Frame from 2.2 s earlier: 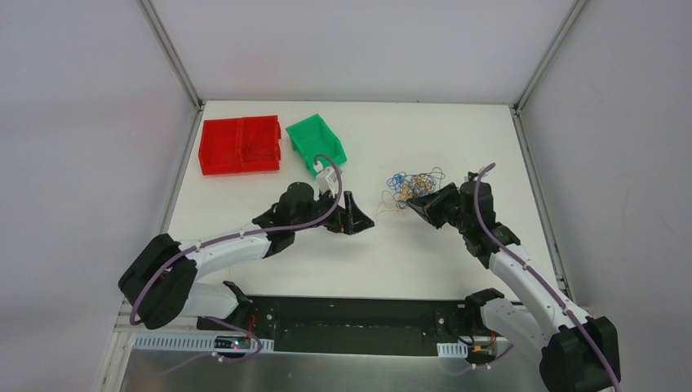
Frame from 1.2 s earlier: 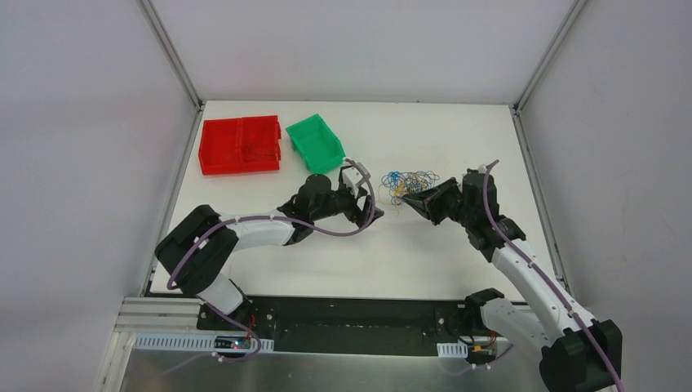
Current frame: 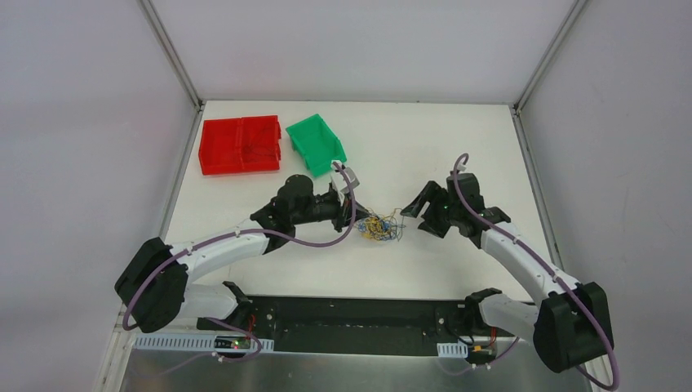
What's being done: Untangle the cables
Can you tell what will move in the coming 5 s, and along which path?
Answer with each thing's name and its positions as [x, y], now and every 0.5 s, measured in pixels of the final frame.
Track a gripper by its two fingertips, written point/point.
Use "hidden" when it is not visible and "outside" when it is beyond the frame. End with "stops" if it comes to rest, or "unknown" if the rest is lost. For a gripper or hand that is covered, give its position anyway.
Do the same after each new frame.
yellow cable: [375, 226] [371, 229] [370, 228] [377, 214] [366, 209] [342, 216] [348, 221] [353, 227] stops
black cable: [387, 227] [382, 228] [379, 227] [409, 213] [439, 212] [450, 223] [442, 225] [437, 227] [436, 227] [433, 226] [423, 219]
blue and yellow cable bundle: [379, 227] [376, 228] [374, 227] [400, 214] [427, 214] [438, 227] [433, 228] [431, 228] [431, 228] [429, 228] [420, 225]
robot's left gripper: [369, 212]/[370, 212] [365, 218]/[365, 218] [361, 221]/[361, 221] [335, 205]/[335, 205] [273, 198]/[273, 198] [211, 204]/[211, 203] [281, 196]/[281, 196] [300, 191]/[314, 194] [329, 198]/[348, 210] [341, 199]/[356, 213] [355, 196]/[367, 213]
robot's right gripper: [402, 212]/[418, 225] [386, 223]/[402, 231] [376, 239]/[391, 243] [412, 226]/[412, 226] [468, 227]/[468, 227] [476, 235]/[476, 235] [444, 213]/[458, 233] [428, 218]/[446, 229] [420, 223]/[434, 228] [426, 225]/[426, 225] [421, 220]/[421, 220]

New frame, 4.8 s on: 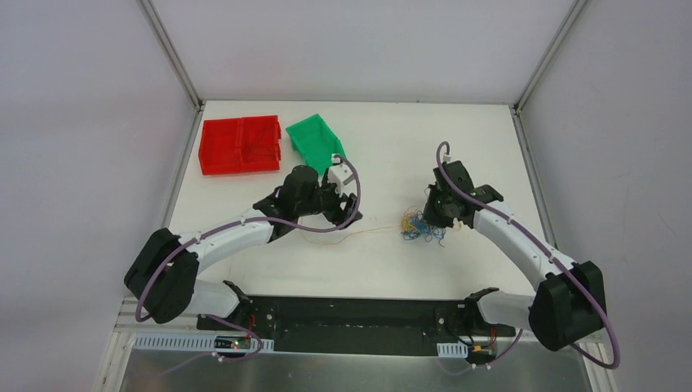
yellow cable: [351, 228] [351, 228] [351, 228] [350, 229] [334, 229] [280, 223] [297, 220] [312, 221] [325, 222] [338, 223] [342, 225]
black cable: [426, 222] [423, 219] [423, 220] [422, 219] [424, 216] [439, 215] [423, 219] [418, 221] stops
blue and yellow cable bundle: [423, 226] [419, 226] [419, 226] [419, 226] [418, 223] [432, 220] [413, 217] [407, 217] stops
robot's left gripper: [349, 198]/[362, 214] [363, 203]/[373, 220] [382, 205]/[389, 223] [390, 219]/[394, 232] [379, 217]/[379, 217] [293, 188]/[294, 188] [313, 184]/[313, 184] [340, 138]/[341, 139] [283, 201]/[308, 197] [298, 220]/[327, 214] [318, 226]/[347, 222]
robot's right gripper: [422, 222]/[422, 222] [422, 220]/[422, 220] [422, 218]/[422, 218] [422, 219]/[422, 219] [432, 216]/[432, 216] [470, 227]/[470, 227] [435, 218]/[436, 219] [419, 203]/[444, 219] [410, 206]/[436, 220] [380, 216]/[408, 223] [382, 211]/[410, 219]

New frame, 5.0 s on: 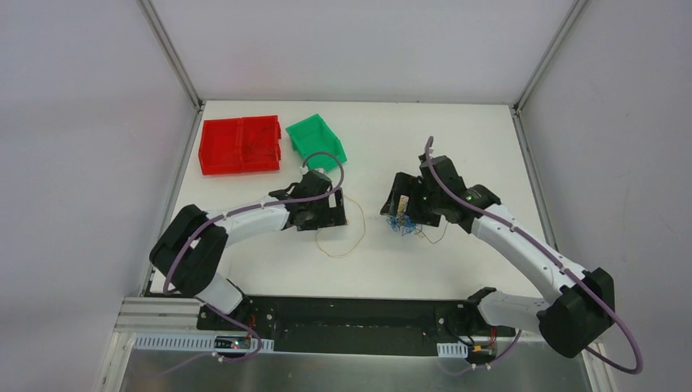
yellow cable: [342, 225] [342, 224] [340, 223] [338, 222] [333, 228] [319, 210] [315, 200] [315, 184] [321, 152] [314, 148] [317, 143]
robot's left gripper: [318, 226]/[346, 222] [346, 213]/[370, 211] [349, 216]/[369, 221] [351, 219]/[366, 224] [356, 223]/[356, 223] [332, 191]/[332, 191] [326, 181]/[326, 181] [325, 161]/[326, 161] [330, 136]/[331, 136] [316, 131]/[316, 131] [322, 125]/[323, 125]
robot's right gripper: [382, 211]/[410, 219] [387, 211]/[415, 218] [398, 208]/[426, 216] [411, 203]/[439, 214] [412, 202]/[440, 214] [412, 202]/[440, 214] [408, 202]/[435, 214] [407, 202]/[434, 214] [408, 201]/[435, 213] stops

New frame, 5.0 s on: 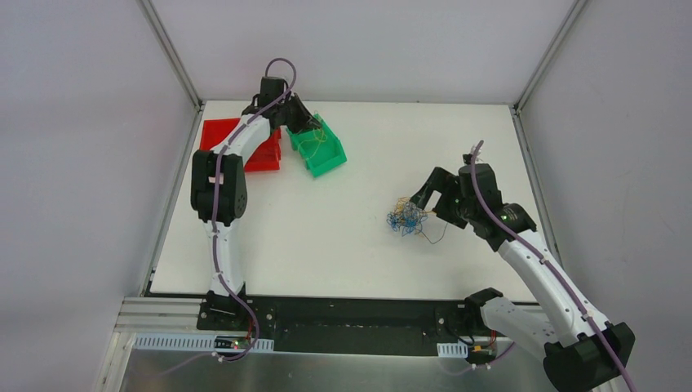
robot's left gripper: [322, 125]/[322, 124] [330, 116]/[330, 116] [320, 118]/[320, 118] [316, 133]/[316, 133] [316, 141]/[316, 141] [319, 142]/[324, 143] [314, 131]/[325, 133] [307, 116]/[324, 119] [317, 126]/[345, 131] [316, 181]/[346, 188] [324, 193]/[350, 202]
robot's right gripper: [412, 199]/[439, 212] [411, 202]/[437, 215] [413, 203]/[439, 216] [412, 204]/[438, 217] [411, 204]/[436, 217] [412, 203]/[438, 216] [412, 203]/[438, 216] [412, 203]/[438, 216] [417, 207]/[443, 221] [422, 222]/[447, 236] [420, 221]/[444, 236]

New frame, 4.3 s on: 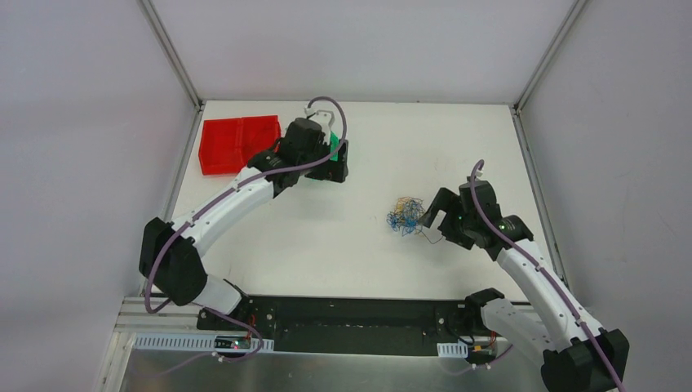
robot's left gripper: [318, 165]/[348, 171] [321, 191]/[347, 200] [327, 197]/[351, 206] [336, 204]/[359, 214] [348, 209]/[370, 218] [357, 205]/[378, 215] [367, 206]/[387, 217] [369, 209]/[388, 221] [383, 207]/[399, 223] [388, 215]/[403, 228] [395, 215]/[396, 215]
robot's right gripper: [420, 221]/[447, 235] [421, 221]/[445, 236] [420, 220]/[444, 235] [418, 219]/[440, 232] [419, 224]/[426, 227] [413, 225]/[413, 225] [416, 228]/[416, 228] [420, 230]/[426, 233] [428, 229]/[444, 238] [427, 238]/[438, 246] [428, 238]/[428, 238]

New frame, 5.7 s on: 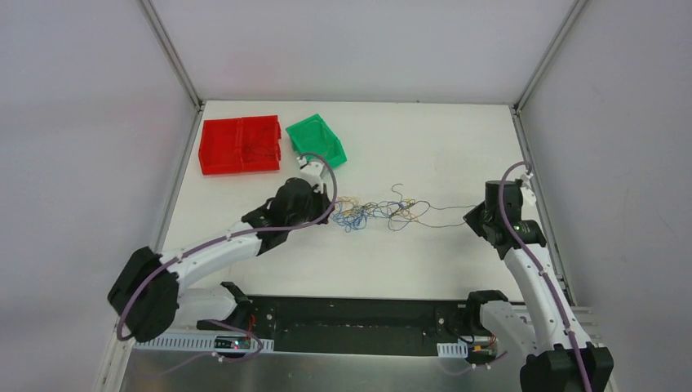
black cable: [415, 211] [431, 206] [450, 197] [414, 181] [379, 164] [329, 154] [288, 148] [277, 144] [267, 140] [260, 139] [259, 144]
blue and yellow cable bundle: [365, 213] [331, 214] [299, 215] [351, 229] [362, 238] stops
robot's left gripper: [331, 204]/[332, 204] [256, 209]/[256, 209] [253, 212]/[254, 212] [327, 218]/[328, 218] [322, 222]/[337, 225] [261, 210]/[293, 206] [227, 202]/[263, 197] [214, 205]/[251, 199] stops
robot's right gripper: [469, 218]/[469, 218] [500, 225]/[500, 225] [474, 212]/[474, 212] [437, 184]/[437, 184] [401, 161]/[401, 161] [350, 148]/[350, 148] [305, 134]/[305, 134] [289, 131]/[289, 131] [274, 133]/[274, 133] [270, 114]/[270, 114] [271, 129]/[271, 129]

